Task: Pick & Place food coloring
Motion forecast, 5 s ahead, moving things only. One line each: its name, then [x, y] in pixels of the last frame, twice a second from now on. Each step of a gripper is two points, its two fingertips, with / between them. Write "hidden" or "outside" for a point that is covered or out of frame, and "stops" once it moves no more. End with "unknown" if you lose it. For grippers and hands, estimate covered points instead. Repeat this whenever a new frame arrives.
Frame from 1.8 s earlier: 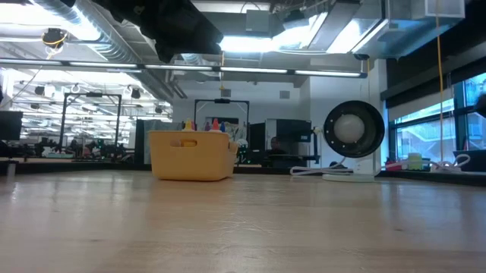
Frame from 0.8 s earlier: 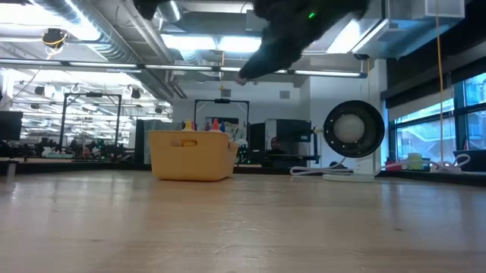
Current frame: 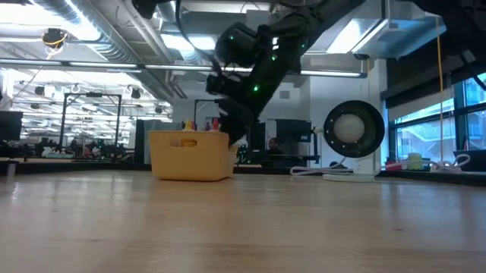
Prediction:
robot's right gripper: [214, 149]/[216, 149] [215, 154]/[217, 153] [219, 134]/[222, 133] [281, 62]/[269, 67] outside outside outside outside outside outside outside

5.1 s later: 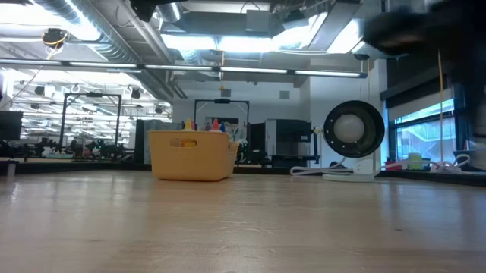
dark food coloring bottle: [479, 138] [273, 117] [218, 114] hidden hidden hidden hidden hidden hidden hidden hidden
robot's left gripper: outside outside outside outside outside outside outside outside [139, 3]/outside [134, 47]/[131, 39] [135, 57]/[133, 50]
robot's right gripper: outside [284, 113]/[278, 112] [215, 103]/[215, 103] [218, 127]/[217, 126] [215, 143]/[215, 142] [217, 145]/[216, 144] [220, 131]/[220, 130] [287, 54]/[284, 57] [359, 44]/[355, 49] [368, 73]/[365, 77] [374, 76]/[371, 79]

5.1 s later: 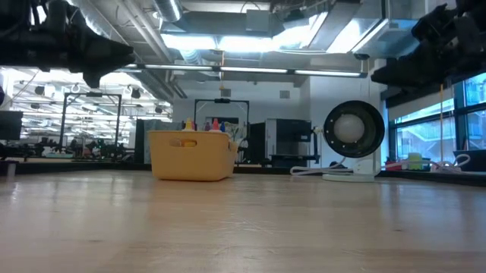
robot's left gripper: [136, 59]/[134, 52] [137, 68]/[135, 61] stops

